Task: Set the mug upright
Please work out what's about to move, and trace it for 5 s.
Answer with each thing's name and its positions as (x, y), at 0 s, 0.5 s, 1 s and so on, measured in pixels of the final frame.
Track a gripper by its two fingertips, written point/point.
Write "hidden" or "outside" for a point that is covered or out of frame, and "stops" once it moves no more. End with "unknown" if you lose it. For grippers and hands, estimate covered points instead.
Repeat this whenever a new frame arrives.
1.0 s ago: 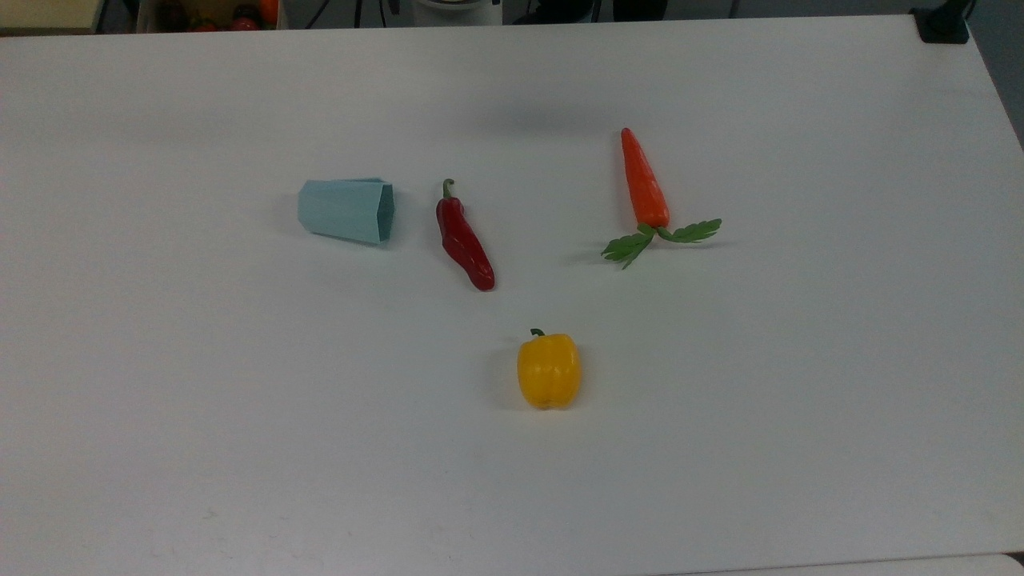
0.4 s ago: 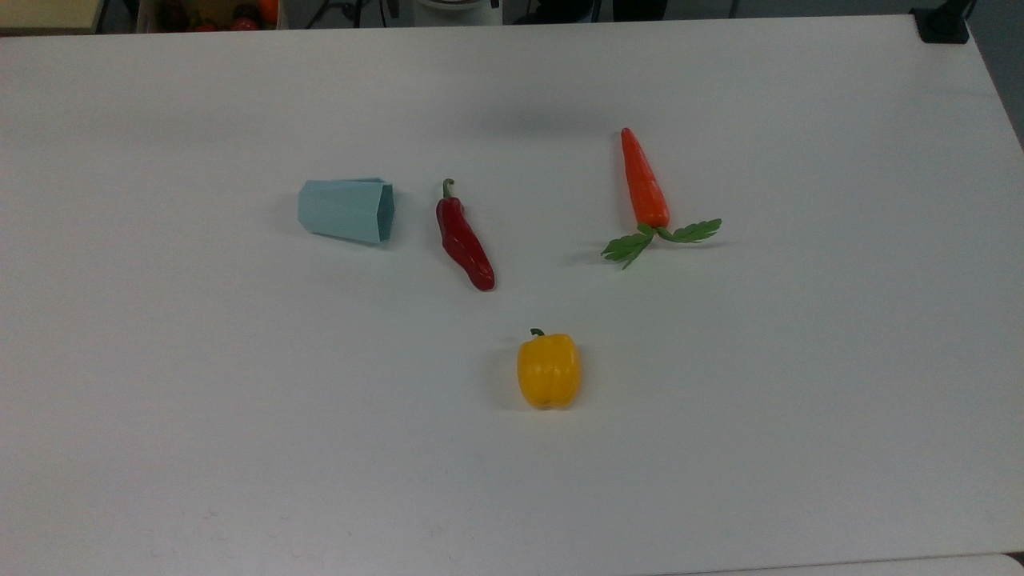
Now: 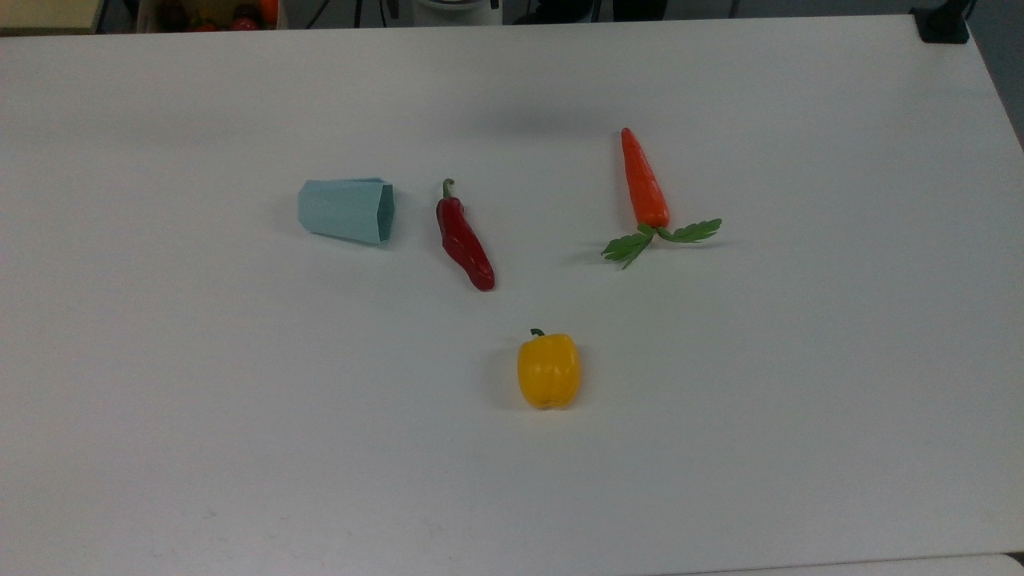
light blue faceted mug: (347, 210) (347, 210) (347, 210) (347, 210) (347, 210) (347, 210) (347, 210) (338, 205) (332, 197) (332, 187) (348, 168)
gripper: (398, 12)/(489, 3) (388, 24)/(478, 18) (367, 64)/(454, 66) (353, 137)/(435, 153) (361, 181)/(431, 200) (346, 182)/(410, 200) (314, 199)/(377, 218) (302, 198)/(359, 215) (300, 196)/(318, 202) (295, 188)/(304, 191) (306, 173)/(314, 175)

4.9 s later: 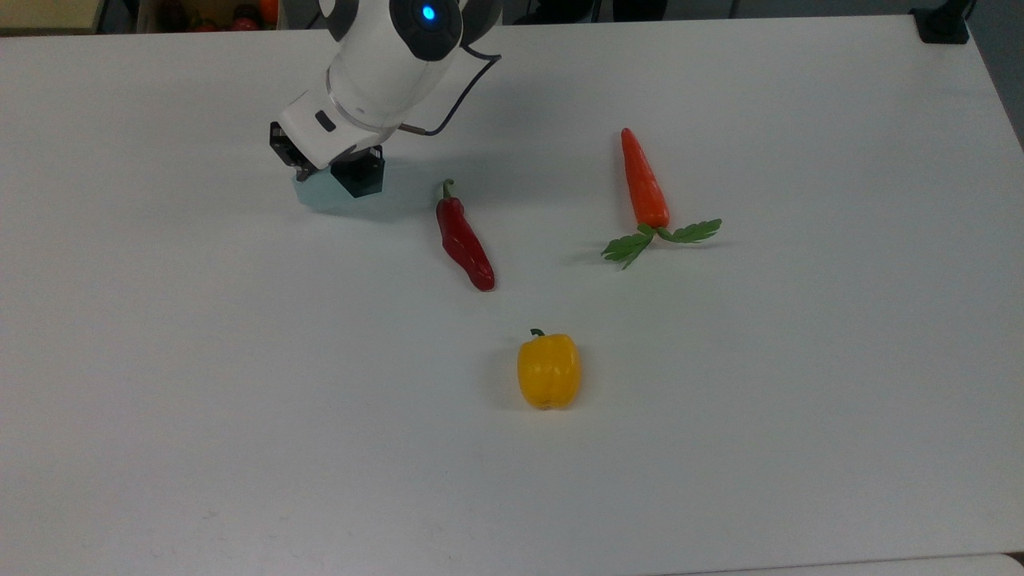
light blue faceted mug: (339, 176) (386, 135) (521, 121) (539, 130) (532, 170) (524, 187) stops
gripper: (303, 177)/(312, 179) (348, 144)/(358, 145) (486, 144)/(495, 141) (514, 163)/(521, 158) (509, 206)/(516, 201) (508, 223)/(516, 217) (487, 229)/(535, 194) (453, 129)/(527, 96) outside outside unknown

